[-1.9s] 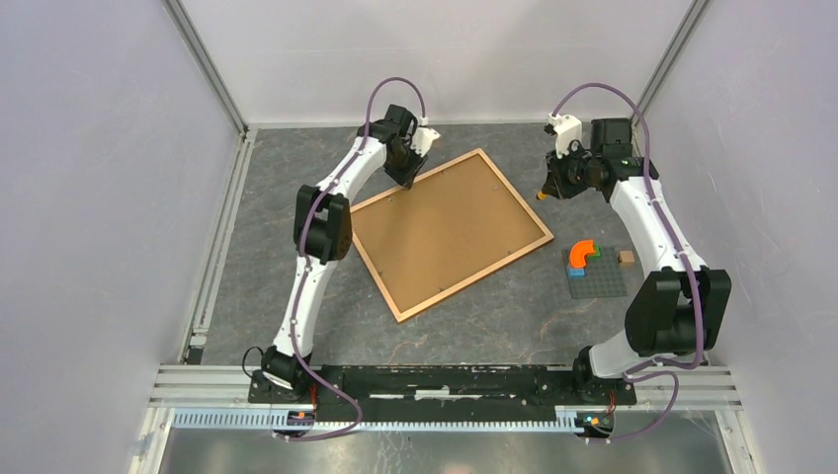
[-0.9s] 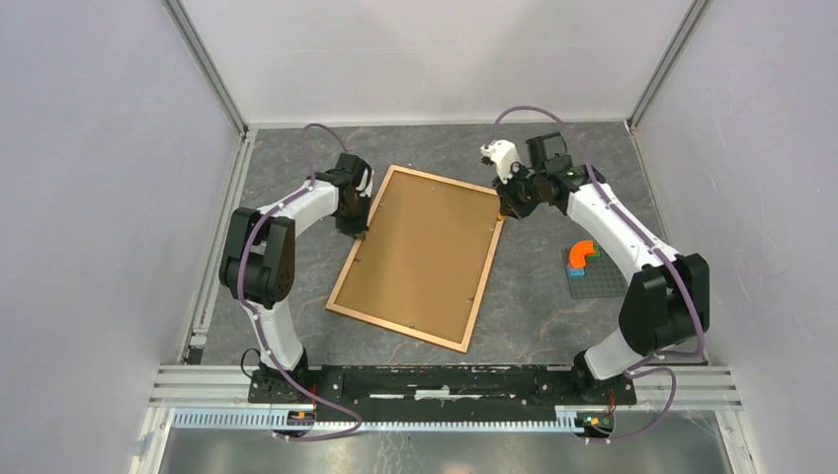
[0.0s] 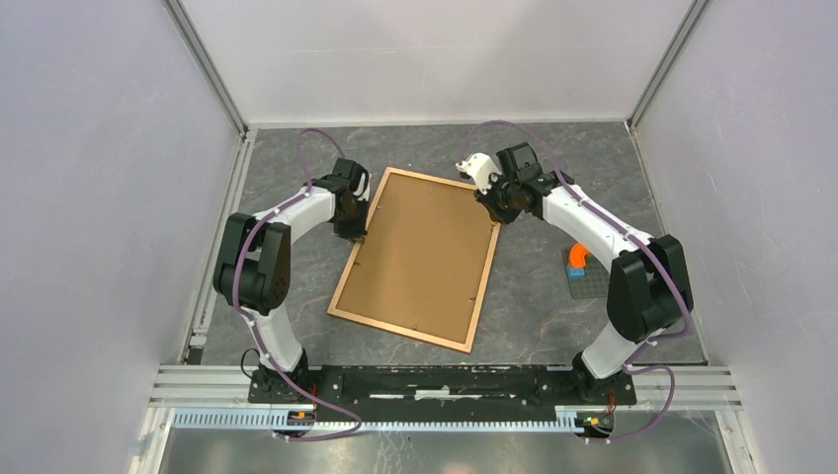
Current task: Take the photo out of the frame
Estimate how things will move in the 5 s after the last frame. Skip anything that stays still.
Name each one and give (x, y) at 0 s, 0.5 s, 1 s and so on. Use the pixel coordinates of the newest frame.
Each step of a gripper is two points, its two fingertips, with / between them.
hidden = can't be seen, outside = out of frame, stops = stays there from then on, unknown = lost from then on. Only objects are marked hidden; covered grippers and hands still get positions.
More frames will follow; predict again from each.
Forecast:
wooden picture frame: (423, 254) (423, 254) (423, 254) (423, 254) (423, 254) (424, 254) (424, 254) (432, 248) (432, 247) (432, 247) (437, 239)
orange-handled screwdriver: (496, 220) (495, 217) (491, 217) (490, 214) (493, 212) (503, 204) (503, 209) (503, 205) (495, 203) (495, 203) (488, 209)
robot's left gripper: (360, 241)/(360, 241) (360, 241)/(360, 241) (361, 241)/(361, 241) (361, 241)/(361, 241) (359, 241)/(365, 242) (358, 246)/(372, 275) (375, 317)/(369, 342) (392, 309)/(391, 322) (393, 308)/(392, 321) (393, 309)/(392, 321) (401, 301)/(401, 312)
robot's right gripper: (494, 216)/(497, 212) (494, 215)/(497, 211) (489, 213)/(492, 208) (484, 213)/(487, 209) (487, 206)/(490, 202) (501, 198)/(504, 194) (502, 202)/(505, 199) (501, 196)/(505, 193) (493, 195)/(497, 192) (492, 196)/(496, 193) (487, 201)/(490, 198)

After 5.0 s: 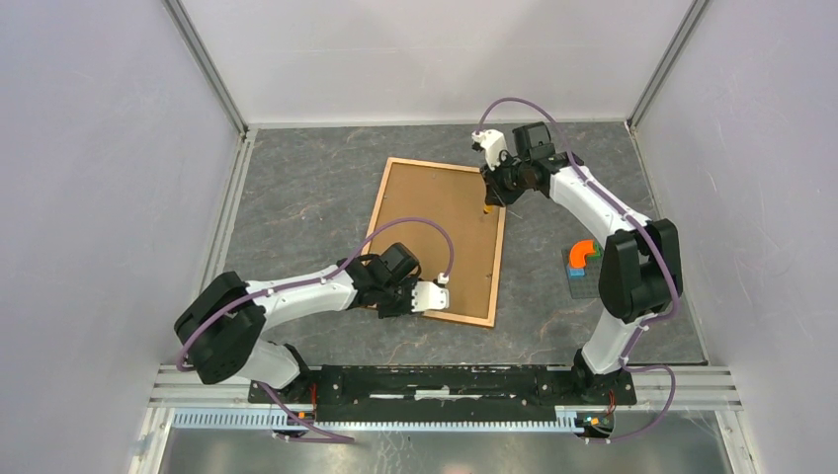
wooden picture frame: (437, 238) (443, 221) stops
orange-handled screwdriver: (487, 210) (499, 219) (504, 241) (503, 244) (500, 240) (497, 239) stops
robot's left gripper: (402, 301)/(401, 312) (413, 286)/(414, 294) stops
robot's right gripper: (487, 199)/(490, 196) (499, 210)/(502, 206) (504, 240)/(507, 235) (501, 238)/(504, 234) (497, 236)/(500, 231) (491, 233)/(494, 229) (495, 234)/(499, 230) (499, 239)/(503, 234) (494, 238)/(497, 233) (489, 237)/(492, 233) (484, 237)/(486, 232)

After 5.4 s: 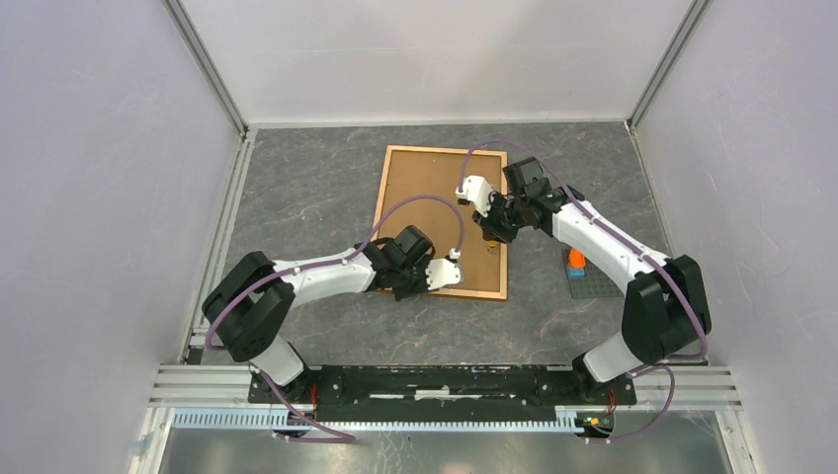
wooden picture frame: (443, 221) (447, 221) (457, 219) (457, 219) (457, 219) (451, 220) (417, 231) (420, 229) stops
orange-handled screwdriver: (491, 242) (496, 227) (518, 207) (522, 221) (527, 225) (529, 227) (525, 219) (523, 213) (504, 219) stops
robot's left gripper: (413, 284)/(414, 292) (424, 279)/(425, 286) (448, 262)/(452, 285) (388, 223)/(380, 248) (402, 214)/(387, 234) (394, 223)/(385, 233) (366, 263)/(364, 275) (399, 275)/(404, 286) (404, 273)/(414, 292) (397, 268)/(408, 292) (398, 266)/(407, 289)
robot's right gripper: (483, 236)/(485, 231) (497, 206)/(500, 202) (516, 195)/(520, 192) (518, 209)/(522, 205) (524, 213)/(527, 210) (525, 214)/(529, 211) (521, 207)/(525, 204) (519, 200)/(523, 197) (498, 208)/(501, 205) stops

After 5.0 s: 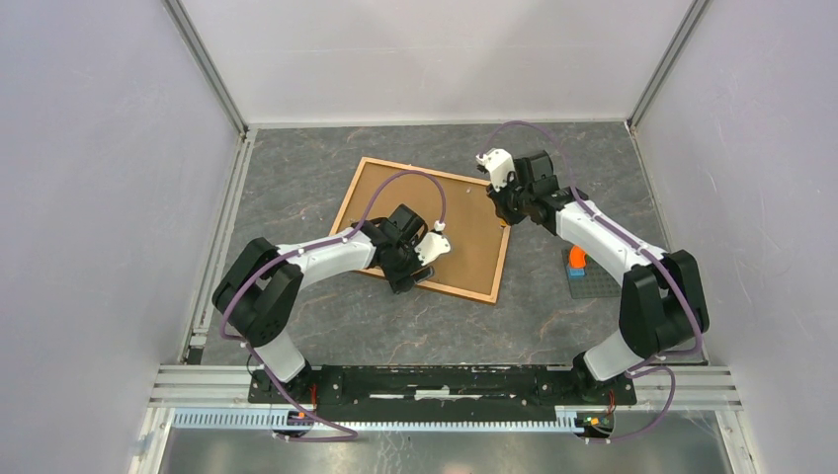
wooden picture frame: (424, 227) (424, 227) (424, 227) (424, 227) (424, 227) (424, 227) (424, 227) (444, 231) stops
orange-handled screwdriver: (503, 221) (502, 218) (499, 217) (494, 219) (497, 221) (495, 218) (492, 219) (524, 193) (532, 188) (534, 195) (534, 197)
robot's left gripper: (398, 266)/(407, 289) (399, 269)/(404, 284) (400, 270)/(405, 284) (400, 270)/(405, 284) (400, 270)/(405, 285) (400, 270)/(405, 285) (403, 272)/(407, 286) (444, 280)/(450, 289) (415, 164)/(432, 186) (415, 168)/(431, 189) (414, 174)/(421, 183)
robot's right gripper: (500, 211)/(504, 208) (501, 205)/(505, 202) (492, 207)/(496, 204) (487, 210)/(491, 206) (494, 215)/(497, 211) (491, 208)/(494, 204) (488, 209)/(491, 205) (524, 180)/(528, 177) (532, 175)/(537, 173) (533, 184)/(537, 181) (532, 185)/(537, 182)

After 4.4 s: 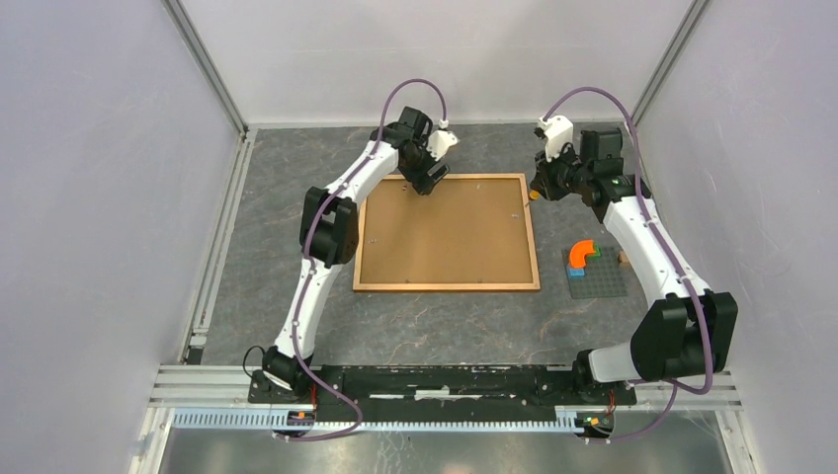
wooden picture frame: (445, 232) (445, 232) (438, 234) (420, 244) (424, 245) (428, 252) (432, 251) (436, 250) stops
orange-handled screwdriver: (534, 195) (534, 196) (531, 200) (525, 203) (513, 213) (504, 233) (503, 230) (502, 227) (503, 220) (503, 214) (499, 209)
robot's left gripper: (413, 171)/(429, 192) (416, 172)/(425, 184) (384, 192)/(386, 194) (351, 237)/(363, 241) (361, 223)/(370, 226) (365, 240)/(370, 240) (362, 236)/(387, 236) (383, 295)/(384, 323) (387, 295)/(385, 322) stops
robot's right gripper: (533, 183)/(537, 180) (533, 185)/(537, 182) (529, 189)/(533, 186) (526, 189)/(530, 186) (509, 201)/(513, 197) (498, 225)/(501, 221) (496, 221)/(499, 217) (496, 218)/(499, 214) (498, 211)/(501, 207) (497, 205)/(500, 201) (493, 198)/(496, 194)

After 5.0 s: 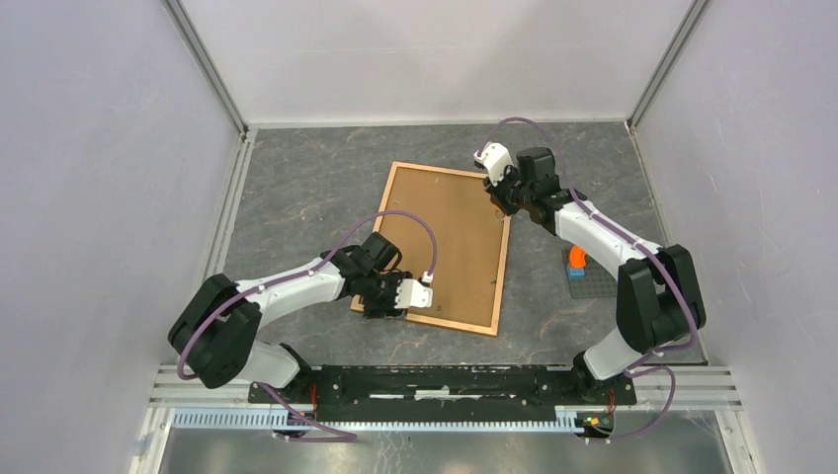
wooden picture frame: (439, 245) (439, 245) (439, 245) (439, 245) (439, 245) (439, 245) (439, 245) (439, 245) (439, 245) (446, 238) (450, 231)
orange-handled screwdriver: (499, 208) (502, 212) (504, 214) (503, 212) (497, 209) (493, 209) (499, 207) (496, 208) (494, 211) (498, 239) (508, 257)
robot's left gripper: (392, 296)/(388, 317) (392, 297)/(388, 317) (392, 298)/(388, 317) (392, 298)/(388, 317) (392, 298)/(388, 317) (392, 298)/(388, 317) (392, 298)/(388, 317) (392, 298)/(388, 317) (392, 297)/(389, 316) (402, 295)/(401, 312) (412, 292)/(412, 303)
robot's right gripper: (493, 198)/(496, 194) (496, 202)/(500, 198) (498, 206)/(502, 202) (497, 201)/(501, 197) (490, 200)/(494, 196) (486, 201)/(490, 197) (494, 197)/(498, 194) (491, 200)/(494, 196) (489, 201)/(492, 198) (494, 225)/(497, 221) (505, 248)/(508, 244)

